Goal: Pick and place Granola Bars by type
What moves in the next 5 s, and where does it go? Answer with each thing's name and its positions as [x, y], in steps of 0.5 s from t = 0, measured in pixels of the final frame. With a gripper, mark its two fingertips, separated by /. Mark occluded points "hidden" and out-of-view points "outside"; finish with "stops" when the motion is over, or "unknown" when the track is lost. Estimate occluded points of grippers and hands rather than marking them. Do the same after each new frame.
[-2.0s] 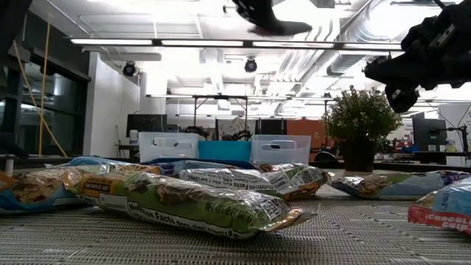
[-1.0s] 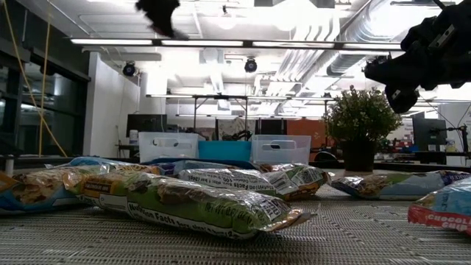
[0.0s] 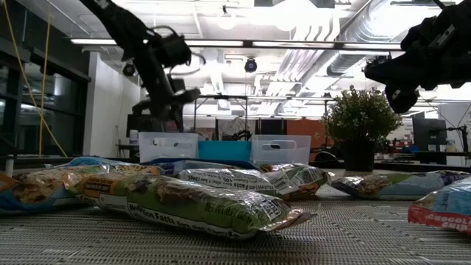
wrapped granola bar: [168, 128] [167, 146] [167, 155] hidden hidden hidden hidden hidden hidden hidden hidden
robot's left gripper: [179, 133]/[183, 132] [178, 143]/[184, 142] [179, 142]/[188, 141] [228, 87]/[233, 83] [260, 34]/[259, 23] outside outside outside outside [440, 87]/outside [409, 127]/outside

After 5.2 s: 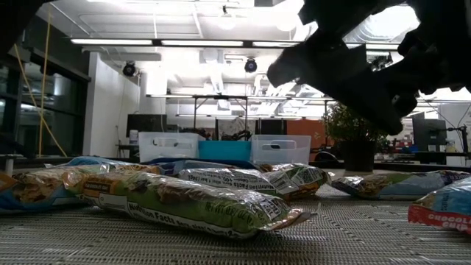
red and blue chocolate chip granola bar: [446, 208] [446, 208] [445, 205] [439, 202] [429, 208] [407, 199] hidden hidden hidden hidden hidden
robot's left gripper: [404, 136]/outside [437, 187]/outside [426, 186]/outside [442, 221]/outside [442, 229]/outside [446, 221]/outside [424, 60]/[450, 49] outside outside outside [171, 29]/[174, 30]

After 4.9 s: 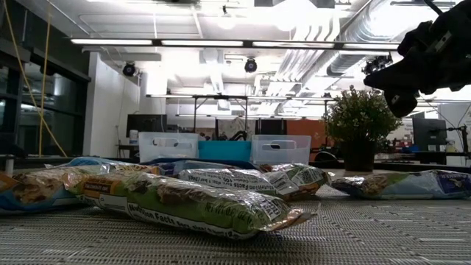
red and blue chocolate chip granola bar: hidden [177, 83] [169, 112] [163, 140] [165, 154] [168, 158] stops
robot's left gripper: [175, 8]/[178, 9] [175, 87]/[179, 87] [170, 120]/[175, 120] [169, 144]/[174, 143] [173, 145]/[182, 144] [190, 125]/[201, 121] [206, 88]/[214, 78] [159, 70]/[173, 58] [114, 101]/[137, 85] [96, 162]/[126, 156] [77, 192]/[107, 194]

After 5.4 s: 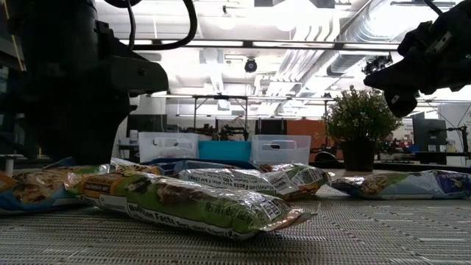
light blue granola bar: [91, 167] hidden hidden hidden hidden [222, 69] [219, 113] [220, 127] [220, 139] hidden hidden
robot's left gripper: [81, 192]/[96, 194] [114, 130]/[124, 131] outside outside outside [228, 81]/[233, 78] [217, 124]/[223, 121] [216, 128]/[222, 125] [223, 142]/[229, 139] [224, 140]/[233, 136] [240, 100]/[249, 91]

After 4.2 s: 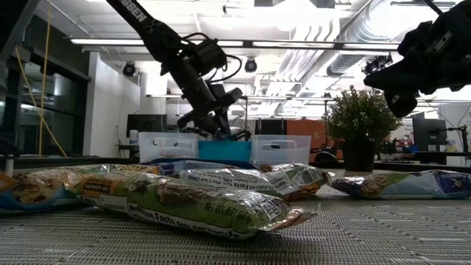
dark blue granola bar: [200, 169] [200, 169] [200, 169] [200, 169] [200, 169] [200, 169] [200, 169] [200, 169] [200, 169] [194, 167] [222, 83]
robot's left gripper: [225, 139]/[231, 137] [225, 139]/[237, 134] [238, 68]/[244, 58] [220, 34]/[211, 22] [223, 56]/[201, 46] [237, 120]/[210, 118] [230, 165]/[202, 170] [232, 169]/[208, 177] [227, 190]/[204, 198] [218, 187]/[209, 190] [248, 83]/[244, 78]

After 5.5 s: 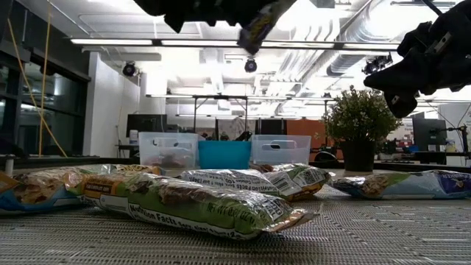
dark blue granola bar: [266, 21] [256, 49] [229, 89] [222, 110] [228, 123] [231, 131] [230, 130] hidden hidden hidden hidden
robot's left gripper: outside [277, 36]/[278, 32] [229, 92]/[232, 90] [228, 120]/[231, 119] [235, 132]/[239, 131] [233, 134]/[242, 131] [247, 119]/[257, 114] [279, 66]/[282, 58] [315, 6]/outside [349, 22]/[355, 9] [371, 83]/[376, 75]

